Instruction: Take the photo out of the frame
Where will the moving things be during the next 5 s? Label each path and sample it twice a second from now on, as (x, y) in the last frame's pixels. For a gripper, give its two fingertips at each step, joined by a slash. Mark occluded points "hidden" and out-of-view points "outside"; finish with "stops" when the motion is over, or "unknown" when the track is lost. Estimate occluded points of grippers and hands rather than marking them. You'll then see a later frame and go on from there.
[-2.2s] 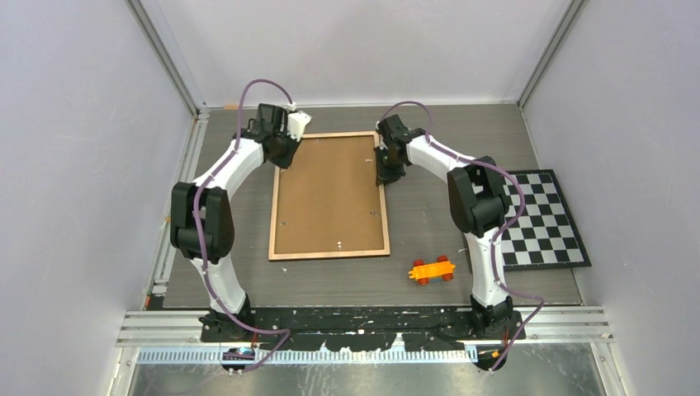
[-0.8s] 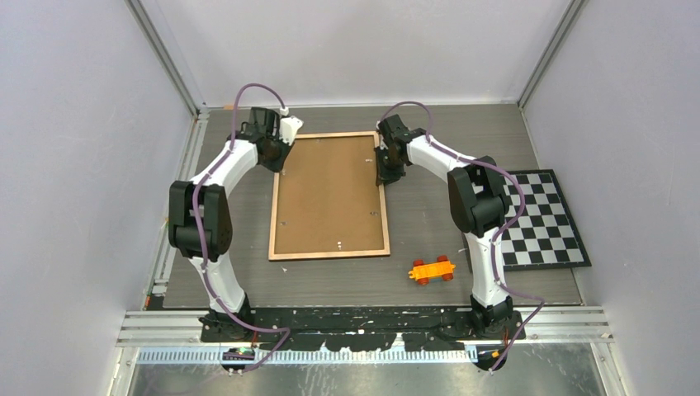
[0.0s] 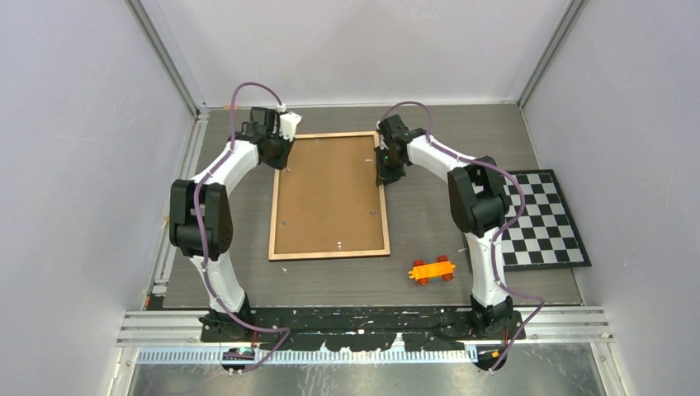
orange-handled screwdriver: (280, 162) (292, 149) (304, 136) (308, 133) (309, 133) (311, 134) (313, 136) (312, 138) (311, 140) (310, 136) (312, 134)
robot's left gripper: (282, 162)/(286, 164) (290, 145)/(293, 147) (309, 137)/(313, 138) (309, 133)/(313, 134) (311, 132)/(314, 134) (317, 134)/(320, 135) (316, 134)/(319, 136) (313, 139)/(316, 141) (311, 140)/(314, 142) (312, 136)/(315, 138) (314, 134)/(317, 136)

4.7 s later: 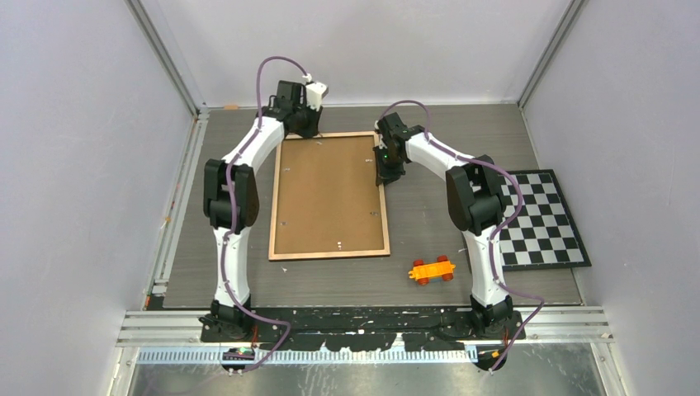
orange-handled screwdriver: (311, 132) (313, 135) (310, 139) (310, 140) (315, 152) (324, 165) (331, 173) (333, 178) (335, 180) (339, 181) (372, 164)
robot's left gripper: (313, 131)/(316, 132) (314, 135)/(317, 136) (310, 139)/(313, 141) (311, 143)/(314, 145) (310, 150)/(313, 151) (327, 168)/(329, 168) (331, 173)/(333, 173) (332, 179)/(334, 179) (334, 181)/(336, 181) (337, 181)/(339, 180) (309, 160)/(327, 157)
robot's right gripper: (379, 186)/(382, 185) (379, 186)/(382, 185) (379, 186)/(382, 185) (377, 185)/(383, 185) (373, 181)/(392, 173) (350, 193)/(358, 182) (345, 195)/(348, 189) (349, 196)/(352, 189) (352, 195)/(357, 182) (345, 193)/(345, 193) (368, 174)/(368, 174)

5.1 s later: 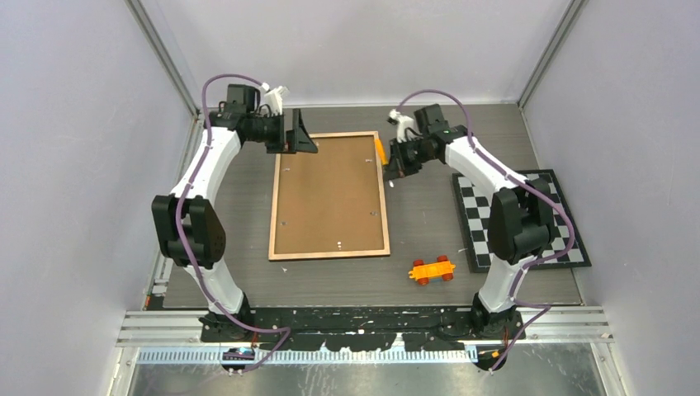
black wooden picture frame: (328, 194) (328, 194) (328, 194) (328, 194) (328, 182) (327, 172) (328, 170) (327, 176) (325, 178) (327, 177) (337, 171)
brown backing board: (328, 194) (328, 194) (328, 194) (328, 194) (328, 182) (327, 172) (328, 170) (327, 176) (325, 178) (327, 177) (337, 171)
orange-handled screwdriver: (383, 158) (423, 179) (427, 183) (431, 187) stops
robot's left gripper: (298, 152)/(318, 150) (292, 178)/(314, 186) (308, 213)/(317, 238) (315, 242)/(315, 265) (313, 221)/(317, 239) (322, 220)/(324, 236) (328, 224)/(328, 226) (326, 225)/(327, 228) (325, 230)/(325, 233) (325, 228)/(326, 231) (318, 200)/(329, 227)
robot's right gripper: (385, 178)/(385, 178) (426, 199)/(426, 199) (430, 202)/(437, 203) (424, 199)/(447, 200) (416, 165)/(444, 161) (392, 156)/(415, 157) (382, 178)/(401, 188) (374, 171)/(386, 185) (358, 168)/(364, 183) (357, 171)/(359, 176) (364, 160)/(367, 164)

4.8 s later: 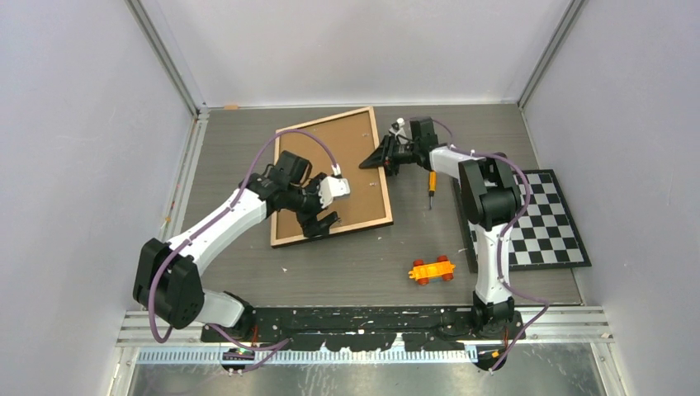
black wooden picture frame: (329, 175) (352, 163) (361, 146) (349, 137) (347, 128) (343, 136) (333, 153) (327, 162) (326, 166) stops
brown backing board: (329, 175) (352, 163) (360, 146) hidden hidden hidden hidden hidden hidden (326, 175) hidden
mountain landscape photo: hidden hidden hidden hidden hidden (341, 144) (333, 153) (327, 162) (326, 167) stops
robot's left gripper: (322, 206)/(329, 232) (301, 171)/(321, 189) (270, 166)/(295, 164) (238, 168)/(259, 154) (224, 170)/(243, 153) (219, 170)/(238, 153) (216, 170)/(236, 154) (219, 179)/(239, 163) (218, 176)/(240, 163) (251, 136)/(273, 138) (272, 126)/(293, 130)
robot's right gripper: (361, 167)/(364, 171) (373, 148)/(377, 151) (378, 128)/(384, 128) (340, 126)/(347, 120) (350, 96)/(354, 88) (340, 152)/(340, 145) (332, 177)/(332, 169) (322, 205)/(322, 196) (322, 225)/(322, 199) (350, 203)/(361, 181) (379, 222)/(386, 210)

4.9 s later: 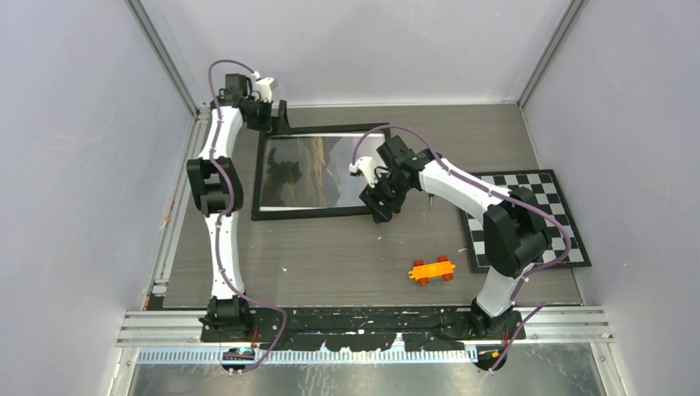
black wooden picture frame: (325, 171) (325, 171) (329, 175) (335, 181) (337, 184) (335, 181) (333, 179) (338, 184) (346, 193) (348, 196) (352, 195)
mountain landscape photo: (325, 172) (325, 172) (329, 175) (333, 180) (335, 183) (333, 181) (331, 179) (335, 184) (341, 191) stops
orange-handled screwdriver: (432, 187) (432, 187) (432, 187) hidden hidden hidden (451, 180) stops
robot's left gripper: (271, 128)/(292, 132) (278, 125)/(300, 129) (290, 131)/(310, 136) (287, 154)/(305, 158) (275, 187)/(292, 190) (265, 183)/(284, 184) (274, 158)/(293, 160) (292, 173)/(308, 176) (290, 201)/(306, 203) (282, 200)/(300, 197) (290, 205)/(305, 202)
robot's right gripper: (377, 220)/(385, 206) (386, 230)/(389, 226) (393, 232)/(395, 229) (400, 223)/(401, 221) (395, 199)/(396, 197) (389, 195)/(397, 187) (394, 185)/(416, 185) (383, 173)/(404, 176) (371, 162)/(390, 163) (375, 164)/(395, 166) (389, 190)/(407, 194)

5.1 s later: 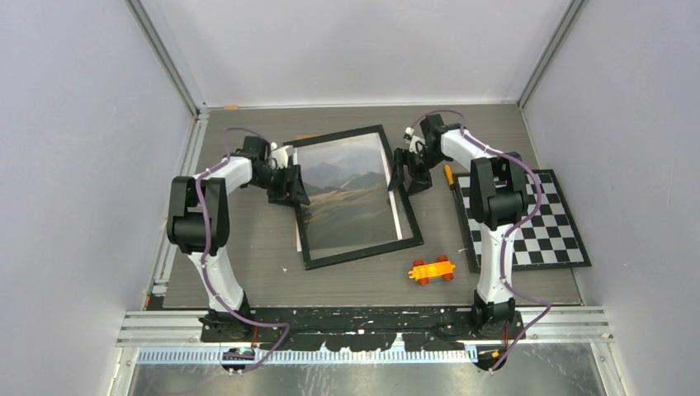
black wooden picture frame: (353, 195) (361, 189) (369, 186) (375, 187) (380, 187) (380, 187) (380, 187) (380, 187) (380, 186) (381, 185) (373, 185)
mountain landscape photo: (347, 191) (354, 188) (360, 185) (360, 185) (360, 185) (360, 185) (360, 185) (360, 184) (360, 184) (360, 183) (349, 182)
robot's left gripper: (295, 204)/(309, 202) (304, 192)/(319, 190) (313, 191)/(328, 189) (316, 195)/(330, 192) (321, 199)/(336, 194) (309, 214)/(323, 205) (314, 231)/(326, 222) (320, 228)/(330, 217) (321, 204)/(326, 198) (321, 194)/(322, 193) (310, 191)/(310, 191)
robot's right gripper: (389, 190)/(406, 194) (397, 191)/(413, 194) (404, 187)/(424, 190) (410, 183)/(433, 184) (404, 182)/(418, 182) (392, 211)/(396, 211) (392, 213)/(395, 213) (391, 214)/(394, 214) (391, 214)/(394, 214) (388, 213)/(393, 214) (407, 185)/(425, 189)

